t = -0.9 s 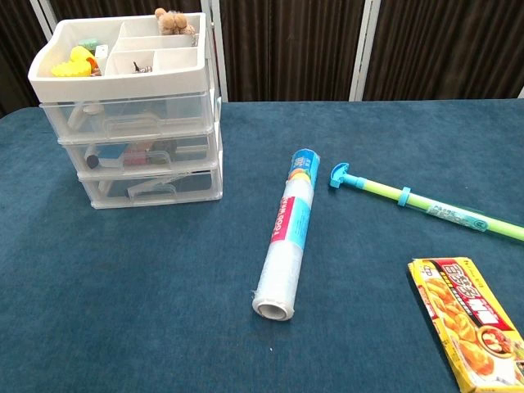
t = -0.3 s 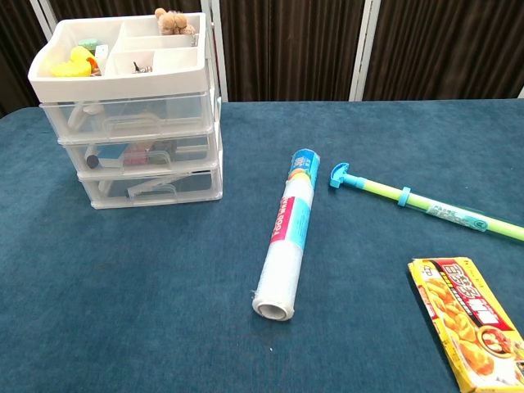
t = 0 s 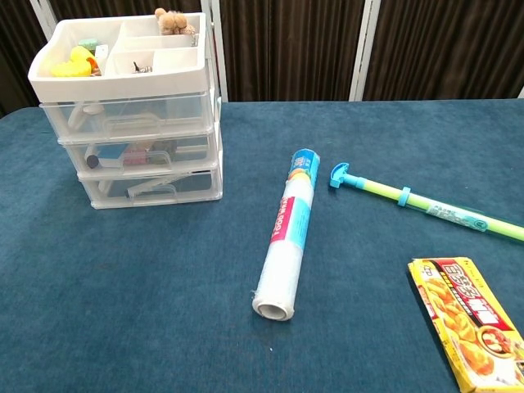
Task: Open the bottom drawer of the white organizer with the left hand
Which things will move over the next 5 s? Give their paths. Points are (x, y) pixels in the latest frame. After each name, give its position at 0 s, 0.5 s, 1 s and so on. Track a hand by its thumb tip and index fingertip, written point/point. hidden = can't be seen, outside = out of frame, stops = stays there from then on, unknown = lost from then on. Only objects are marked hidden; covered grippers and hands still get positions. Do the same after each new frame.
clear plastic drawer: (151, 179) (151, 179) (151, 179) (151, 179) (152, 179) (153, 179) (155, 182) (155, 186) (155, 186) (155, 186) (155, 192)
white marker with blue cap: (166, 179) (166, 179) (166, 179) (166, 179) (167, 179) (169, 180) (171, 184) (170, 187) (170, 187) (170, 187) (168, 191)
black and silver robot hand: outside (38, 220)/(56, 179) (126, 226)/(134, 196) (152, 220)/(156, 197) (168, 216)/(168, 198) (179, 216)/(180, 200) (180, 230)/(185, 213) (165, 240)/(181, 222) (132, 212)/(151, 184) (116, 211)/(132, 189) (109, 219)/(129, 208)

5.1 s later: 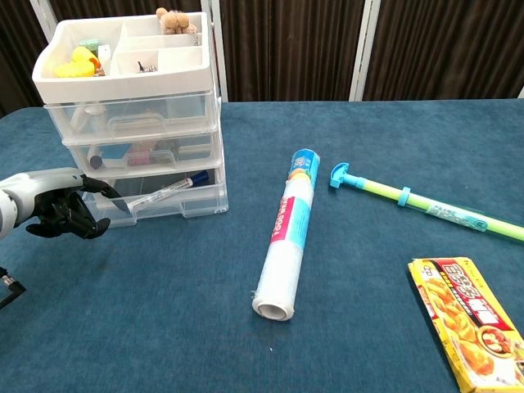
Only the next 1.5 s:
clear plastic drawer: (155, 193) (153, 219) (151, 223) (147, 220)
white marker with blue cap: (168, 192) (170, 219) (168, 225) (167, 223)
black and silver robot hand: (109, 221)/(129, 212) (95, 252)/(120, 238) (79, 296)/(108, 216) (3, 266)/(53, 156)

